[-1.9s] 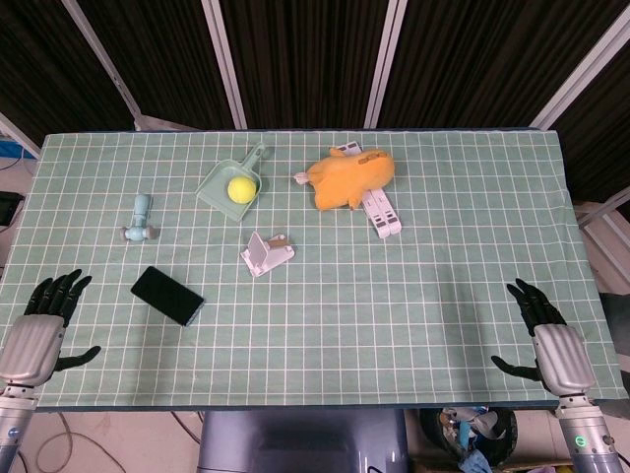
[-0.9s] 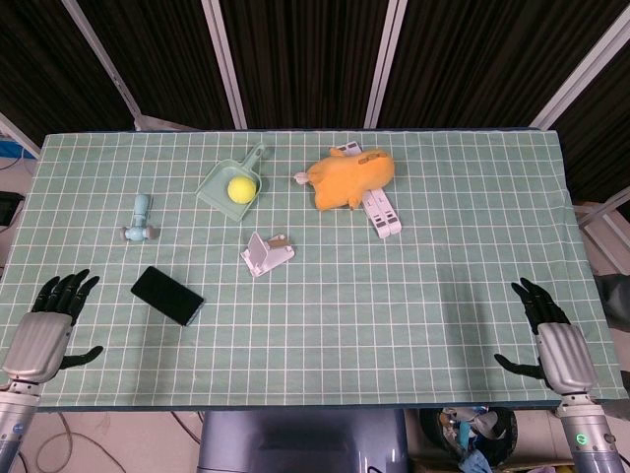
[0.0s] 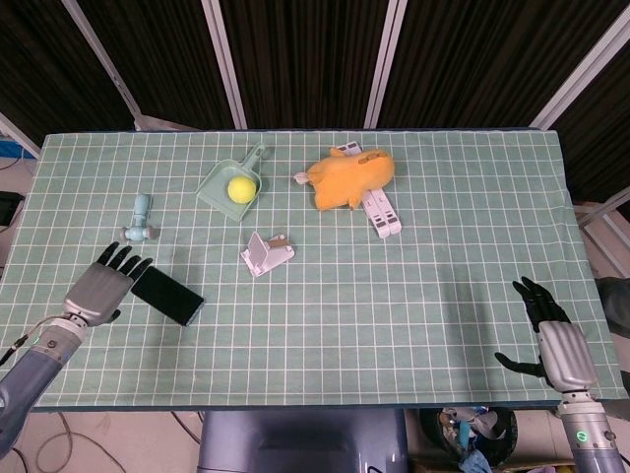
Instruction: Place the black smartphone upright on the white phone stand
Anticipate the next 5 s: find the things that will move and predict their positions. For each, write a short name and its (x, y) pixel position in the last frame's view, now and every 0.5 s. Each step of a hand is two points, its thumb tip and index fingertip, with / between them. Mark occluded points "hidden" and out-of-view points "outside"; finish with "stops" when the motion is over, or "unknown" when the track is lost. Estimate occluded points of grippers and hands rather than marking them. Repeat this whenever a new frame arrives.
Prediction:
black smartphone: (167, 296) (167, 296) (167, 296) (167, 296) (167, 296) (167, 296) (167, 297) (171, 287) (187, 266) (220, 247) (236, 239)
left robot hand: (120, 312)/(152, 259) (133, 312)/(162, 270) (145, 312)/(175, 275) (154, 311)/(183, 278) (158, 310)/(186, 280) (159, 311)/(185, 281) (159, 313)/(184, 282) (167, 306)/(187, 268) (194, 286)/(198, 246) (229, 267)/(220, 230) (246, 260)/(232, 227)

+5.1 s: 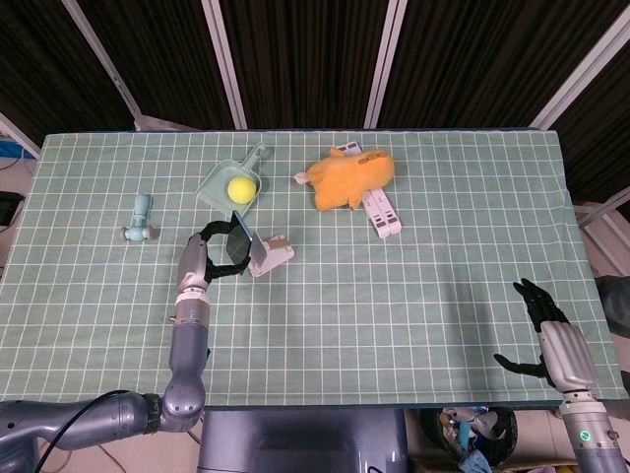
black smartphone: (238, 238) (251, 238) (253, 240) (253, 244) (252, 244) (251, 245) (250, 243) stops
left robot hand: (248, 259)/(233, 227) (260, 257)/(246, 226) (263, 257)/(249, 226) (262, 259)/(248, 229) (261, 259)/(247, 229) (259, 261)/(246, 230) (256, 260)/(245, 228) (252, 259)/(237, 223) (244, 259)/(225, 216) (196, 275)/(178, 219) (124, 317)/(113, 251)

